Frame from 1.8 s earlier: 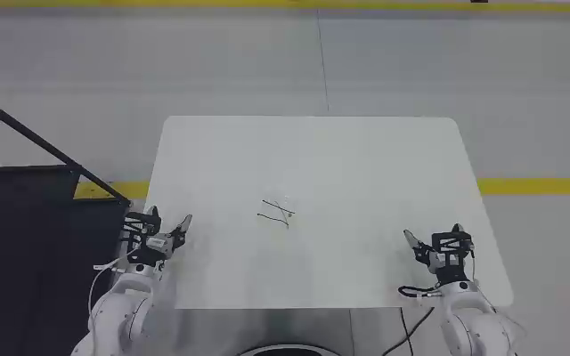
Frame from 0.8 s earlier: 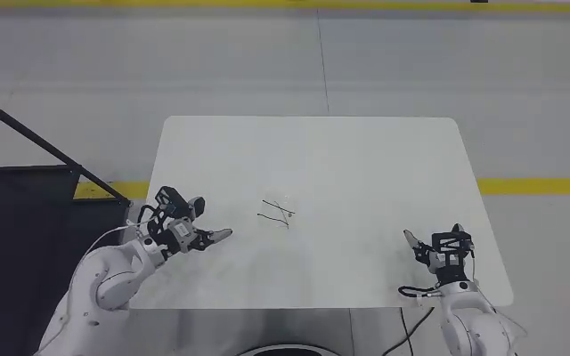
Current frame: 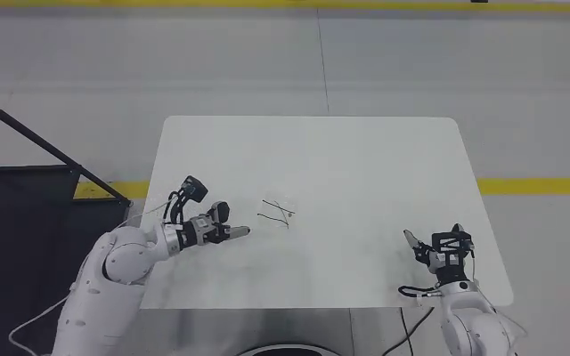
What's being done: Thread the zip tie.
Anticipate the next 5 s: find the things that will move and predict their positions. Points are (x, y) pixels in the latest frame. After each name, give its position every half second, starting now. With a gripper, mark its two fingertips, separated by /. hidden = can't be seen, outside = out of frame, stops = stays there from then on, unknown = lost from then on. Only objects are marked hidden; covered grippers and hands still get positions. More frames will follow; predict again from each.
robot's left gripper: (226, 207)/(249, 232) (240, 208)/(261, 222) (241, 208)/(261, 216) (245, 210)/(257, 210) (252, 210)/(261, 209) (255, 210)/(263, 210) (257, 211)/(263, 211) (258, 212)/(262, 212) (260, 212)/(260, 212) (257, 212)/(257, 212) (250, 219)/(250, 219)

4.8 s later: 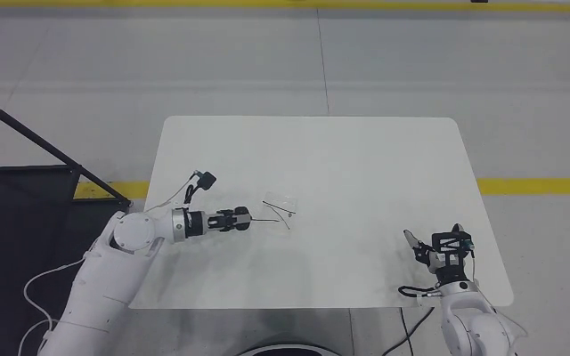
black zip tie: (265, 220) (262, 228) (260, 231) (265, 231) (263, 235) (265, 240) (266, 243) (273, 247) stops
robot's left gripper: (252, 216)/(252, 216) (248, 224)/(248, 224) (247, 227)/(247, 227) (250, 228)/(250, 228) (247, 232)/(247, 232) (251, 236)/(251, 236) (252, 239)/(252, 239) (259, 243)/(259, 243) stops
robot's right gripper: (402, 231)/(459, 225) (376, 231)/(430, 216) (353, 230)/(404, 209) (327, 239)/(369, 207) (318, 241)/(349, 204) (305, 258)/(322, 215) (305, 262)/(314, 216) (291, 270)/(295, 225) (277, 261)/(285, 228) (274, 255)/(279, 235) (272, 251)/(276, 240)

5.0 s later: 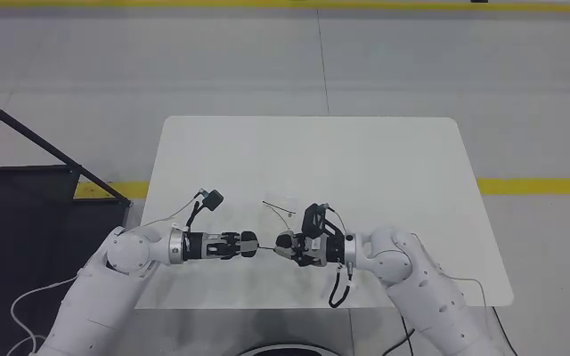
black zip tie: (273, 248) (273, 248) (273, 248) (274, 247) (277, 243) (276, 242) (271, 229) (271, 225) (270, 219) stops
robot's left gripper: (259, 244)/(259, 244) (259, 244)/(259, 244) (259, 243)/(259, 244) (258, 240)/(259, 240) (236, 220)/(235, 229) (219, 220)/(216, 227) (235, 215)/(228, 231) (239, 217)/(233, 240) (254, 206)/(252, 237) (262, 202)/(263, 215) (265, 205)/(266, 214)
robot's right gripper: (272, 251)/(276, 240) (270, 252)/(273, 242) (269, 250)/(271, 245) (270, 247)/(270, 247) (273, 244)/(273, 244) (275, 242)/(275, 241) (267, 228)/(268, 228) (267, 224)/(267, 223) (267, 218)/(267, 217) stops

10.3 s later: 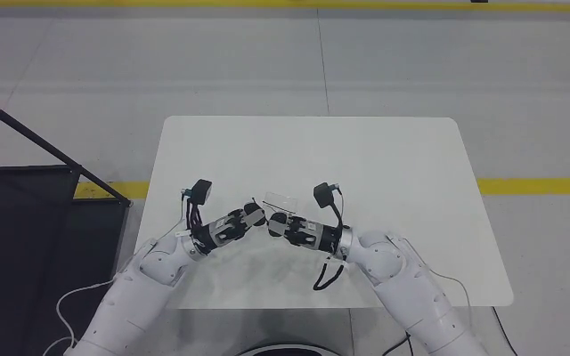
black zip tie: (264, 215) (251, 207) (219, 199) (216, 195) (202, 194) (197, 193) stops
robot's left gripper: (264, 210)/(264, 210) (252, 202)/(252, 203) (219, 195)/(219, 195) (215, 189)/(215, 190) (196, 188)/(196, 188) stops
robot's right gripper: (265, 223)/(267, 219) (272, 228)/(285, 204) (271, 232)/(286, 205) (243, 229)/(282, 198) (232, 226)/(276, 195) (233, 219)/(279, 189) (245, 204)/(271, 189) (253, 200)/(271, 191) (255, 199)/(268, 191) (259, 197)/(265, 194) (260, 195)/(266, 192)

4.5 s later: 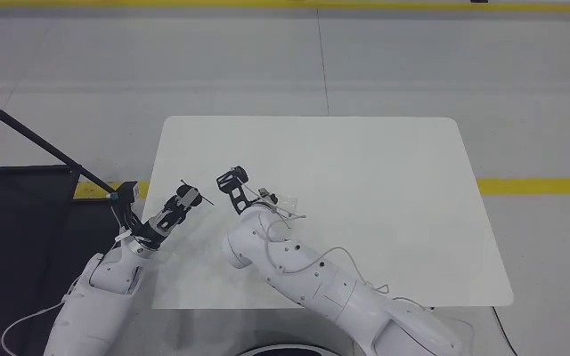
robot's right gripper: (259, 197)/(265, 194) (260, 195)/(266, 192) (267, 197)/(276, 192) (270, 204)/(280, 196) (269, 206)/(278, 199) (272, 202)/(277, 198) (274, 204)/(280, 199) (275, 199)/(275, 199) (273, 196)/(273, 195) (264, 199)/(264, 199) (260, 202)/(261, 202)

